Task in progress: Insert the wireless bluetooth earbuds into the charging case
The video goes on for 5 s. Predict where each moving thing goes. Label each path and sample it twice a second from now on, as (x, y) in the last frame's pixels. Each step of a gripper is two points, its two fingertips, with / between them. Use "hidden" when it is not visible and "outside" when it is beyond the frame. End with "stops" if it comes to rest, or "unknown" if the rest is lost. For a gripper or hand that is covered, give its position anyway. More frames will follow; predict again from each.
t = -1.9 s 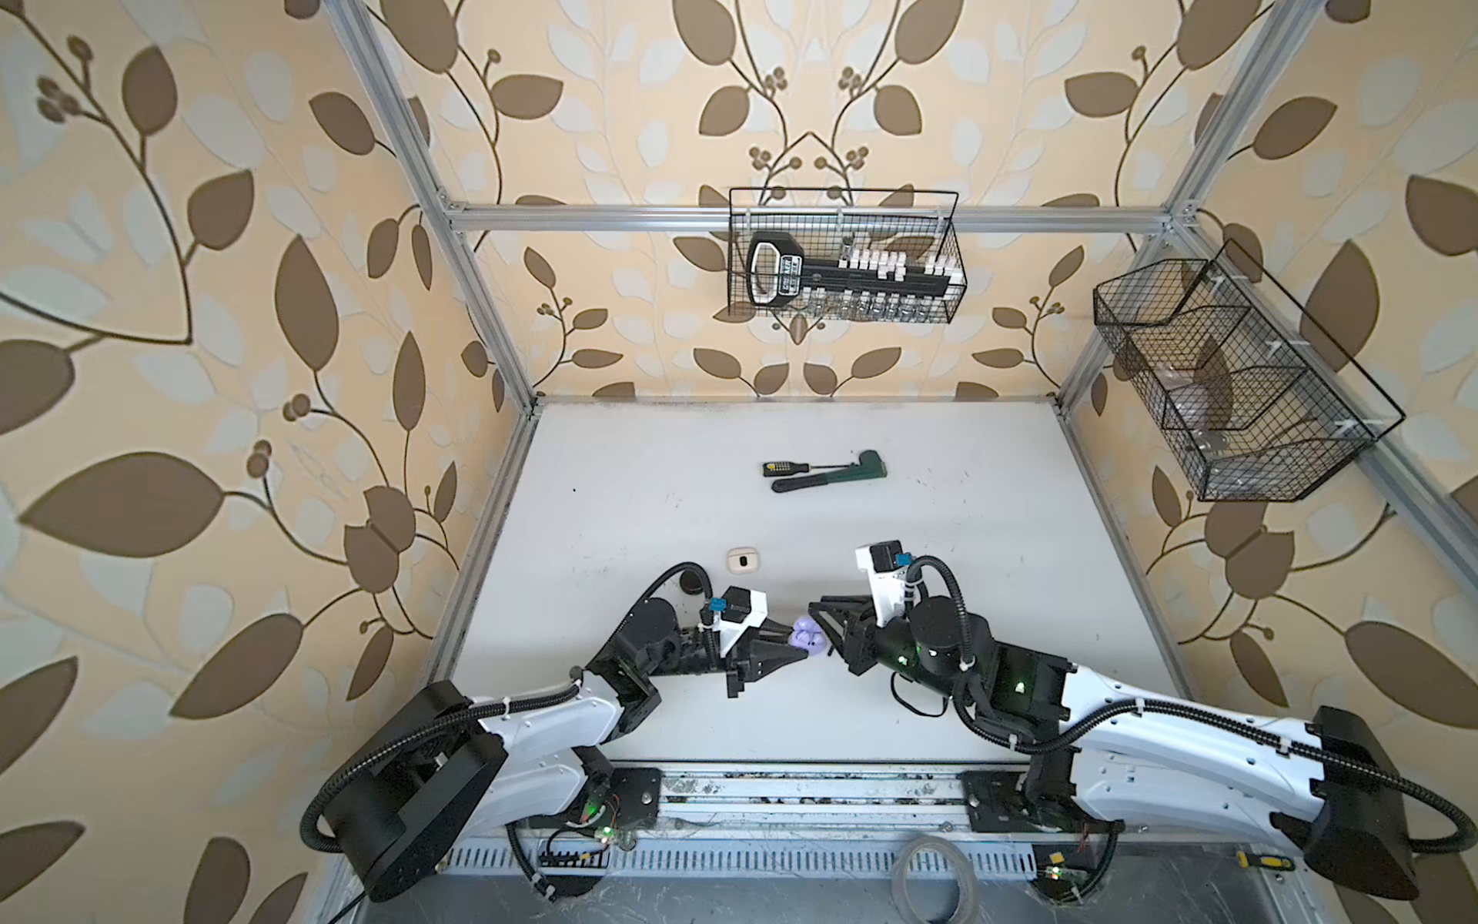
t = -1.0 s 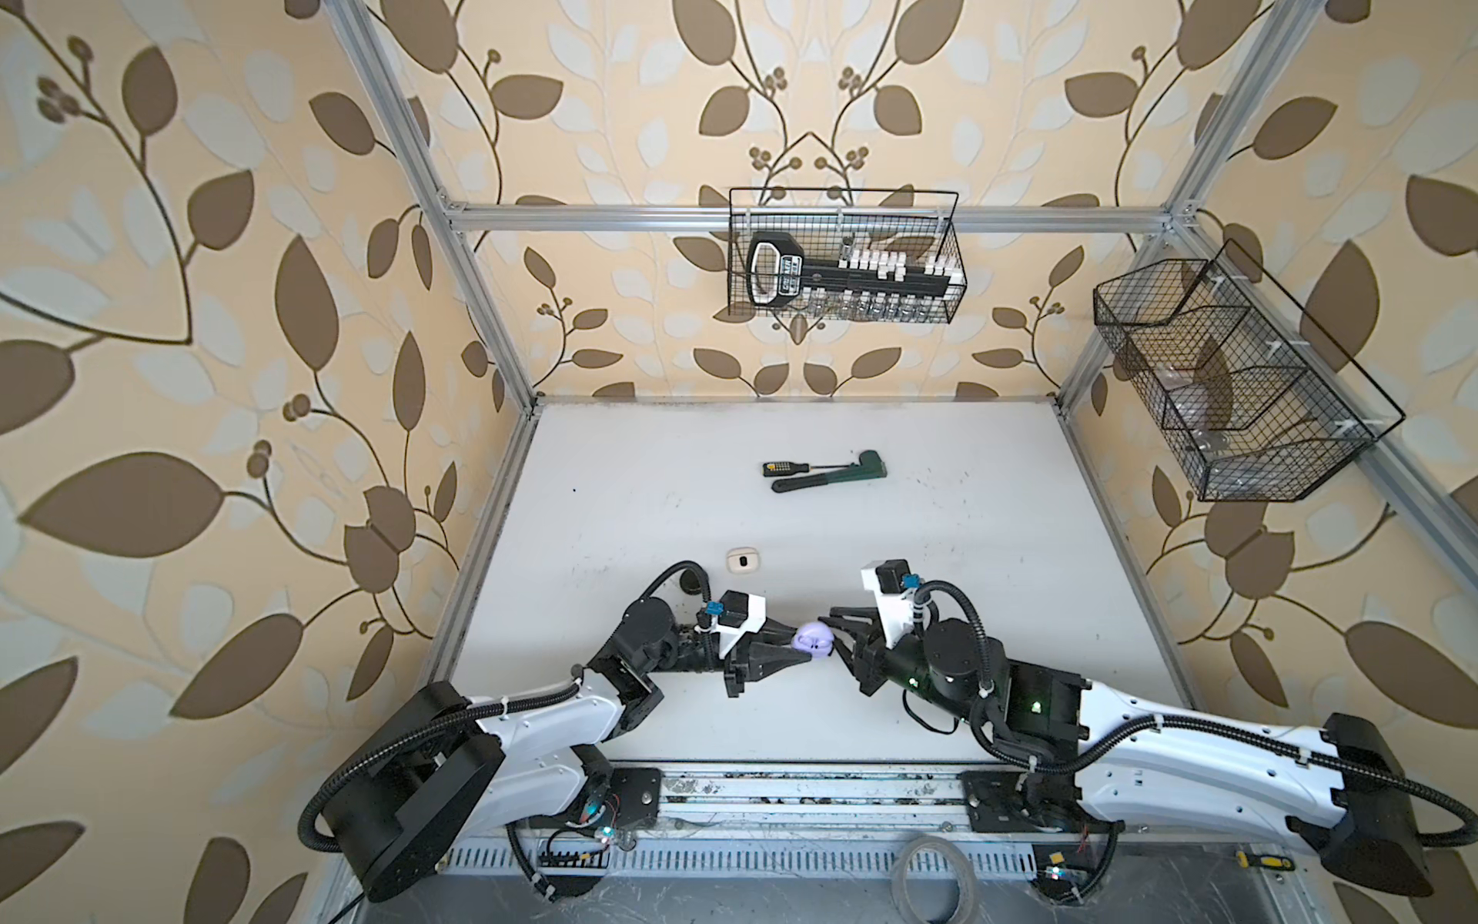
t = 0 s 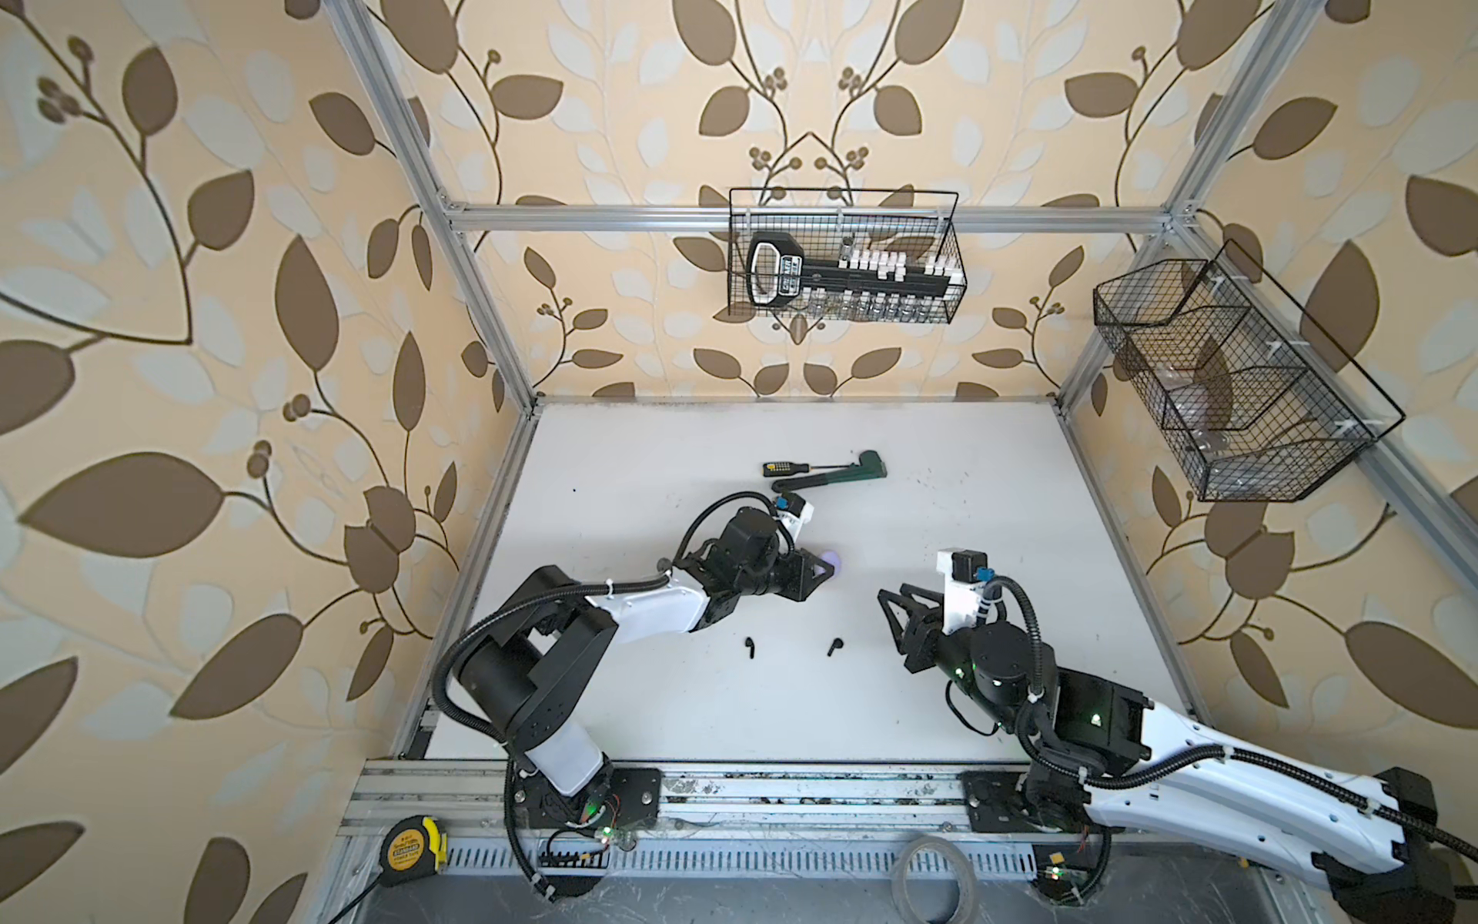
black charging case: hidden hidden hidden hidden (693, 580) (693, 580) (693, 580) (702, 587) (725, 605) (746, 608) hidden
robot's left gripper: (824, 568)/(833, 571) (812, 582)/(820, 581) (802, 578)/(824, 575) (743, 554)/(786, 557) (616, 563)/(668, 536) (583, 584)/(628, 545) stops
robot's right gripper: (880, 594)/(900, 590) (862, 602)/(882, 597) (859, 601)/(884, 595) (843, 602)/(871, 591) (742, 591)/(769, 576) (673, 567)/(701, 548) (666, 572)/(695, 551) (675, 582)/(699, 565) (699, 599)/(720, 587) (738, 597)/(762, 591) (729, 603)/(760, 595)

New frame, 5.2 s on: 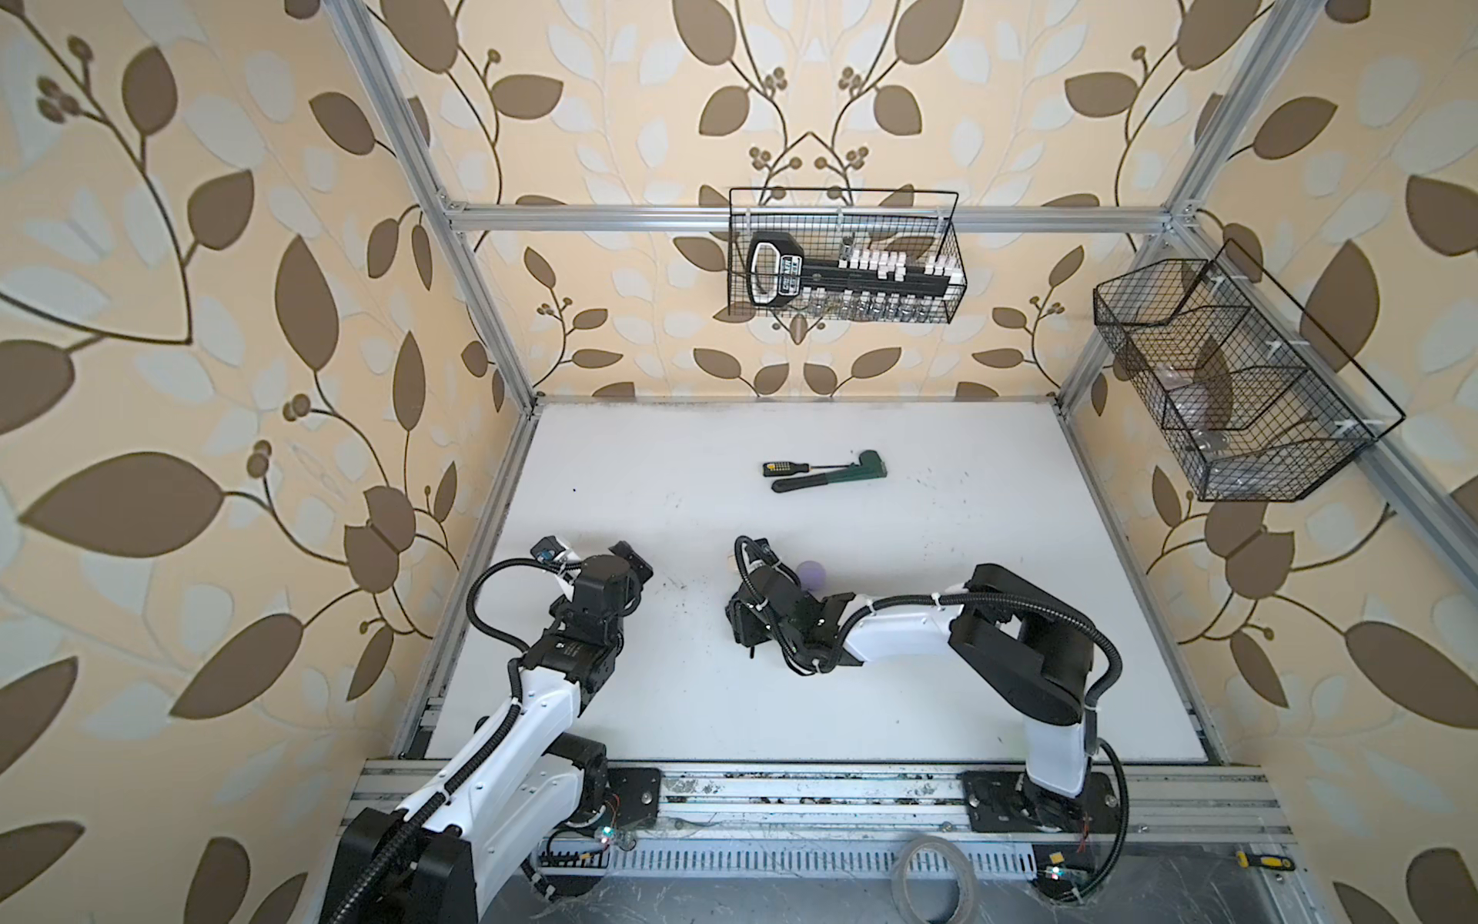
black charging case: hidden hidden hidden hidden (787, 582) (833, 582) (862, 592) (858, 604) (851, 608) stops
robot's left gripper: (580, 586)/(625, 546) (584, 586)/(629, 547) (585, 586)/(630, 547) (585, 586)/(630, 547) (631, 558)/(666, 538) (721, 551)/(748, 556) (774, 565)/(792, 580) (801, 581)/(815, 599) (828, 605)/(839, 622) (835, 616)/(844, 629) (839, 618)/(847, 631)
robot's right gripper: (729, 610)/(759, 601) (722, 616)/(759, 598) (730, 611)/(759, 592) (733, 609)/(754, 595) (766, 596)/(786, 579) (832, 601)/(852, 580) (852, 604)/(873, 584) (843, 610)/(863, 587) (834, 622)/(853, 598) stops

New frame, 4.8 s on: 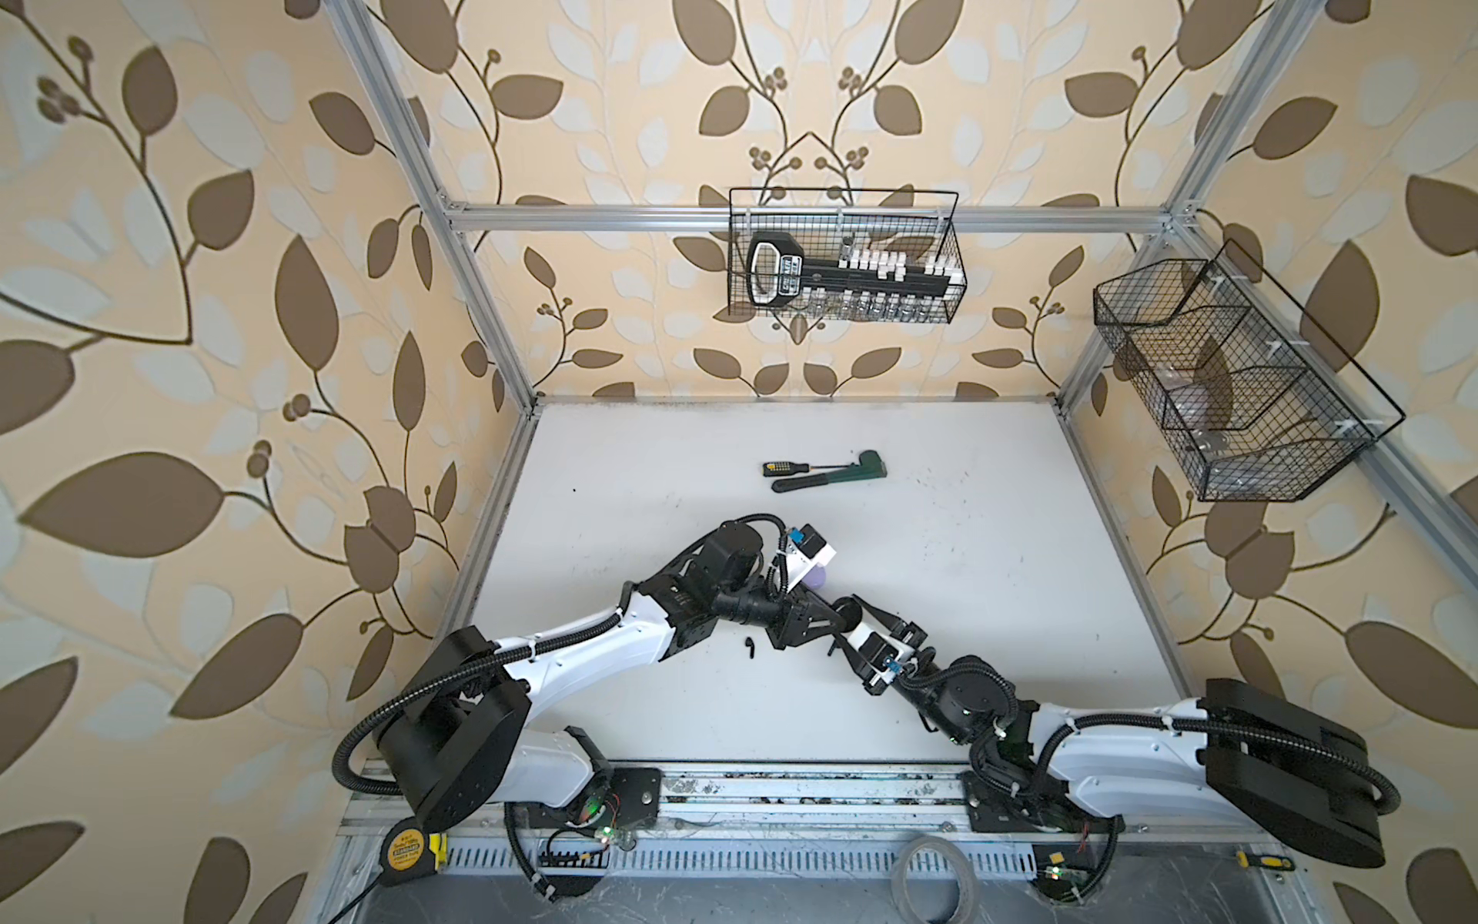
black charging case: (845, 612) (845, 614) (831, 610) (821, 617) (810, 625) (809, 628) (812, 631) (817, 630) (817, 628) (809, 619) (797, 606)
robot's left gripper: (837, 616)/(844, 627) (840, 619)/(846, 627) (826, 612)/(832, 621) (806, 615)/(811, 627) (804, 625)/(809, 639) (807, 630)/(811, 643) (806, 631)/(810, 644) (811, 640)/(814, 654) (810, 636)/(814, 650) (809, 631)/(813, 645) (794, 613)/(799, 625)
robot's right gripper: (831, 626)/(849, 601) (830, 628)/(848, 603) (824, 635)/(848, 600) (834, 626)/(855, 596) (828, 626)/(845, 599) (826, 633)/(842, 604) (819, 634)/(833, 607) (828, 612)/(847, 588) (849, 548)/(876, 533) (873, 587)/(898, 584) (885, 612)/(914, 612)

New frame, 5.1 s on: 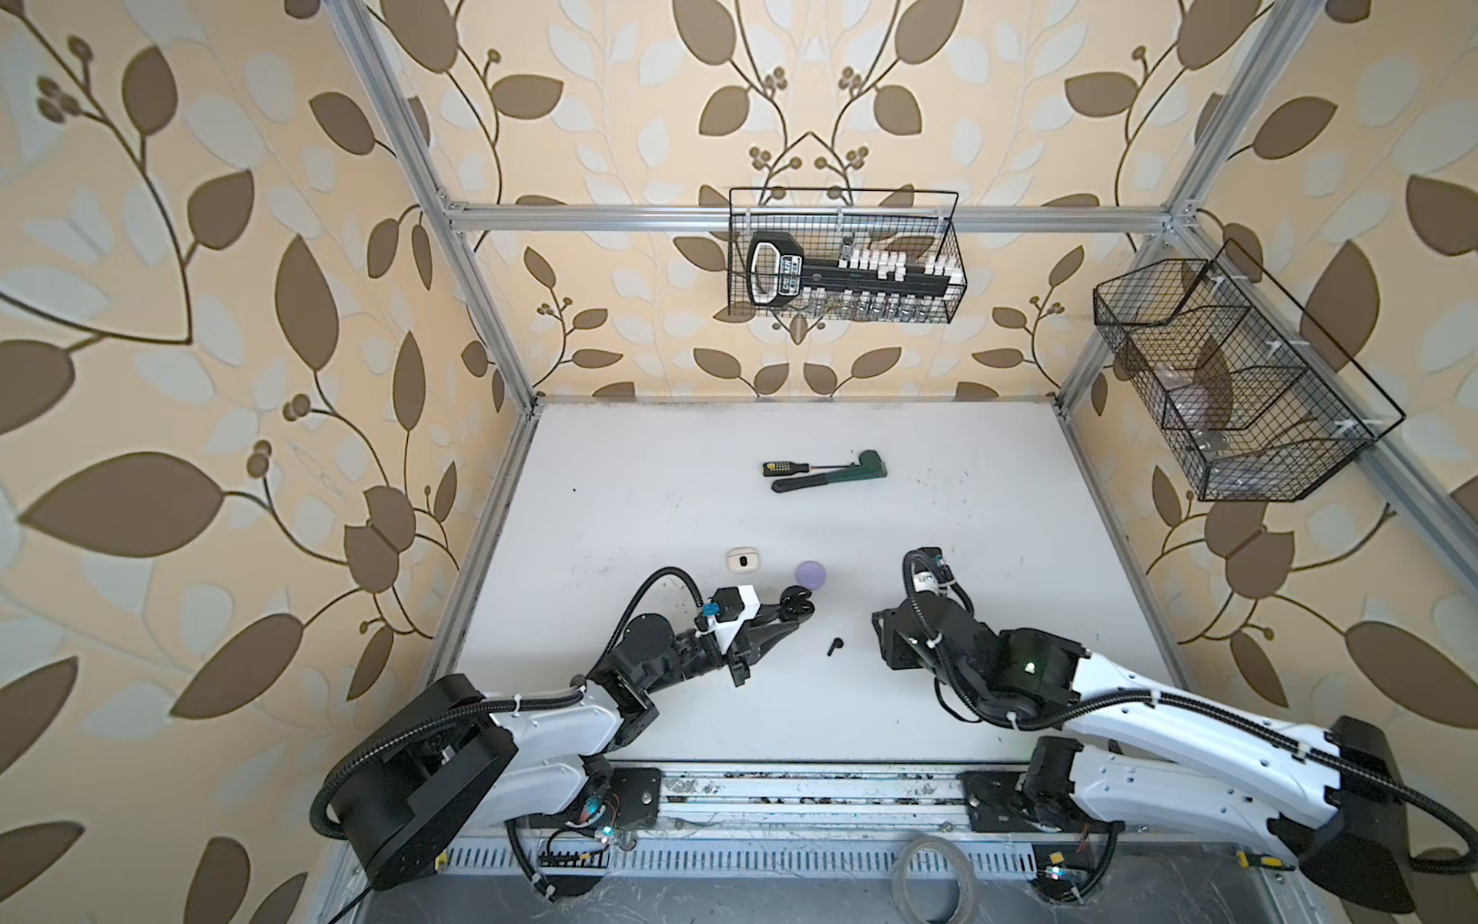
black charging case: (794, 603) (776, 589) (767, 584) (762, 581) (757, 580) (755, 580) (755, 580) (756, 580) (762, 585) stops
robot's left gripper: (791, 609)/(796, 622) (772, 596)/(779, 608) (763, 591)/(771, 602) (759, 589)/(767, 600) (755, 589)/(763, 599) (753, 588)/(762, 598) (751, 587)/(760, 597) (751, 587)/(760, 597) (752, 589)/(761, 599) (765, 599)/(773, 609) (770, 592)/(778, 601)
robot's right gripper: (874, 619)/(904, 618) (842, 638)/(872, 634) (831, 636)/(862, 632) (827, 632)/(859, 628) (815, 635)/(845, 630) (821, 640)/(847, 635) (834, 643)/(853, 640) (837, 641)/(848, 640) (843, 642)/(851, 641) (846, 609)/(853, 609) (832, 581)/(839, 581)

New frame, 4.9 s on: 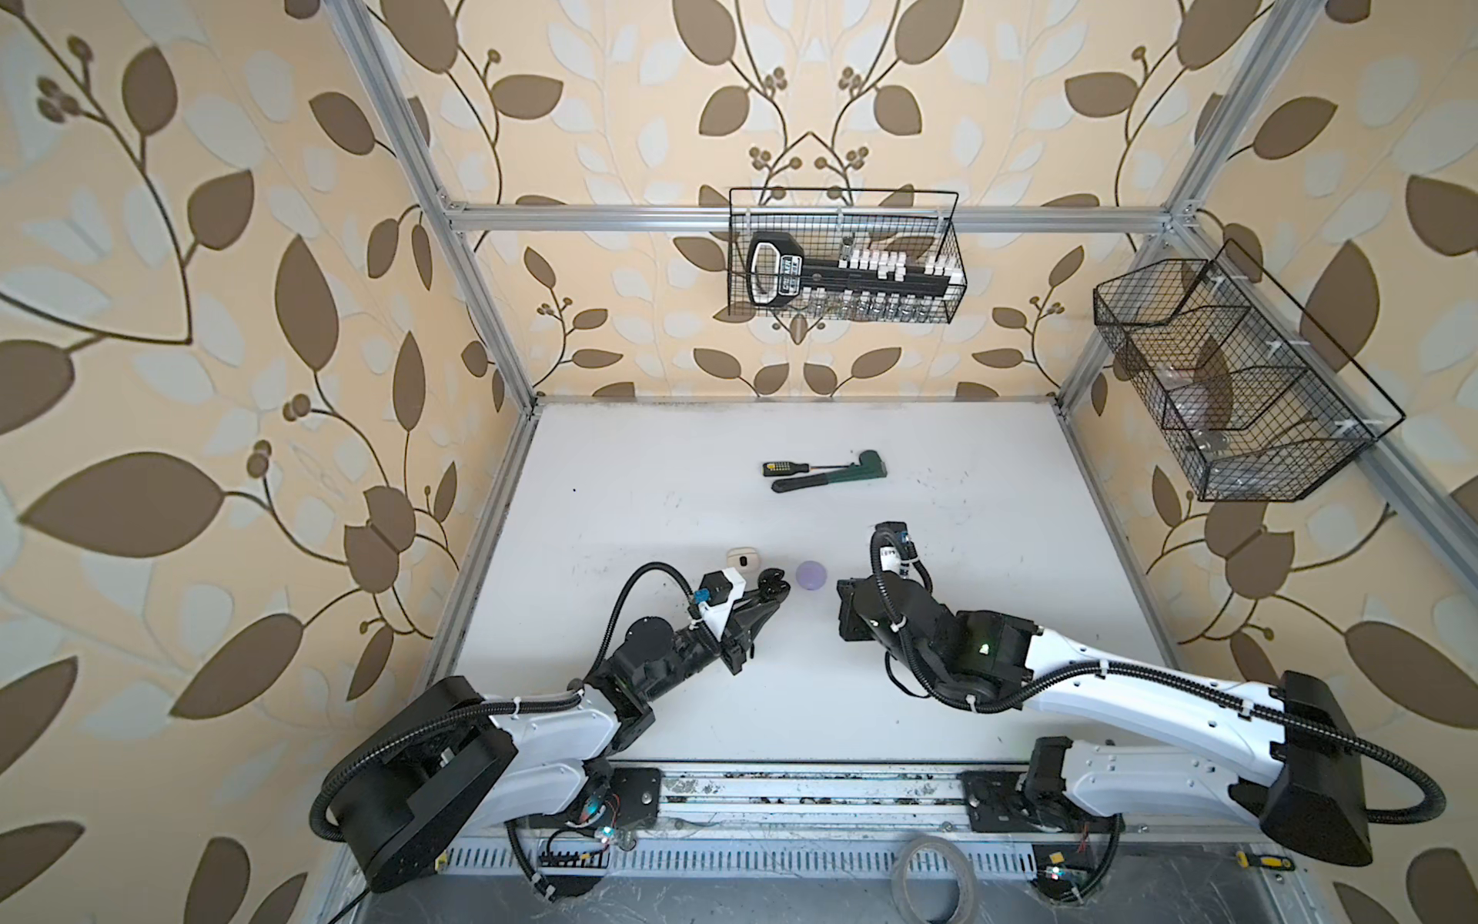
black charging case: (771, 584) (777, 584) (778, 584) (778, 585) (777, 586) (776, 587) (777, 589) (769, 583) (743, 565) (719, 558) (707, 555)
black earbud: hidden hidden hidden hidden hidden (778, 591) (779, 594) (771, 588) (745, 570) (721, 563) (709, 560)
robot's left gripper: (769, 593)/(777, 603) (775, 593)/(782, 602) (776, 593)/(783, 603) (774, 593)/(782, 603) (773, 594)/(780, 604) (772, 595)/(779, 605) (772, 595)/(780, 606) (768, 593)/(776, 604) (735, 571)/(745, 579) (716, 567)/(727, 573) (705, 564)/(716, 569)
robot's right gripper: (841, 585)/(847, 585) (797, 569)/(803, 569) (784, 566)/(790, 566) (786, 570)/(792, 570) (784, 580)/(789, 579) (771, 592)/(794, 590) (778, 602)/(821, 594) (810, 619)/(847, 606) (774, 662)/(813, 645) (737, 671)/(776, 654) (724, 670)/(759, 655)

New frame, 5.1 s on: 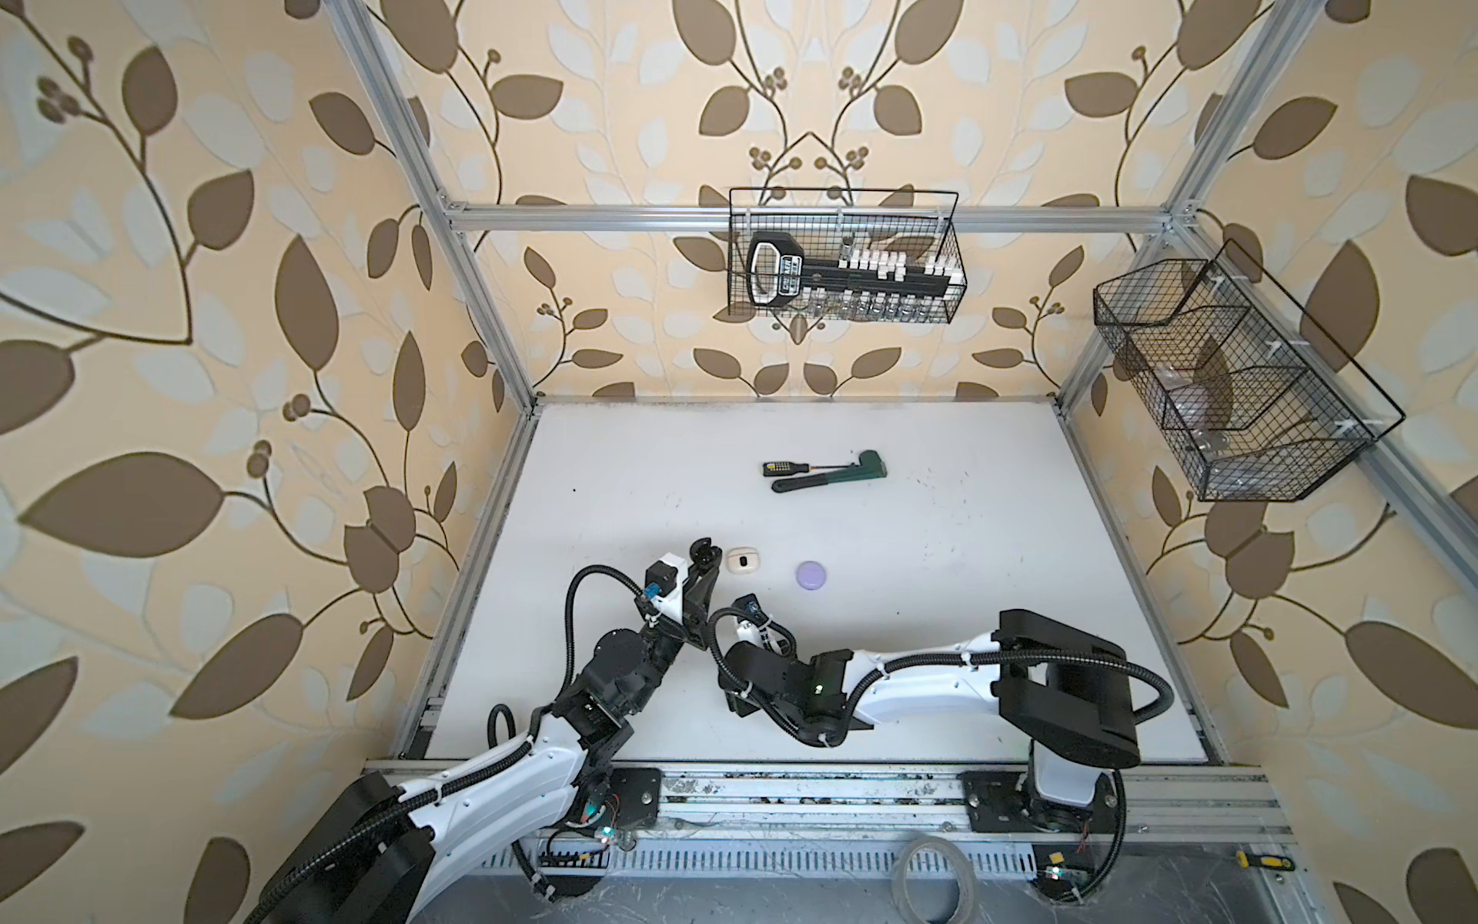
black charging case: (704, 554) (700, 554) (698, 554) (697, 554) (702, 557) (727, 564) (768, 574) (789, 590) (790, 605) hidden hidden
black earbud: (707, 559) (702, 559) (701, 559) (700, 559) (704, 562) (728, 569) (768, 579) hidden hidden hidden hidden
robot's left gripper: (703, 564)/(715, 569) (701, 564)/(712, 569) (699, 564)/(711, 569) (697, 564)/(709, 568) (697, 564)/(709, 568) (722, 573)/(733, 579) (767, 583)/(775, 592) (788, 597)/(794, 606) (800, 603)/(806, 612) stops
robot's right gripper: (722, 670)/(756, 656) (726, 667)/(758, 654) (731, 646)/(762, 635) (739, 643)/(754, 637) (743, 641)/(750, 638) (781, 631)/(788, 629) (817, 586)/(825, 585) (825, 564)/(833, 564) (814, 563)/(821, 562) (806, 570)/(813, 569) (801, 573)/(808, 573)

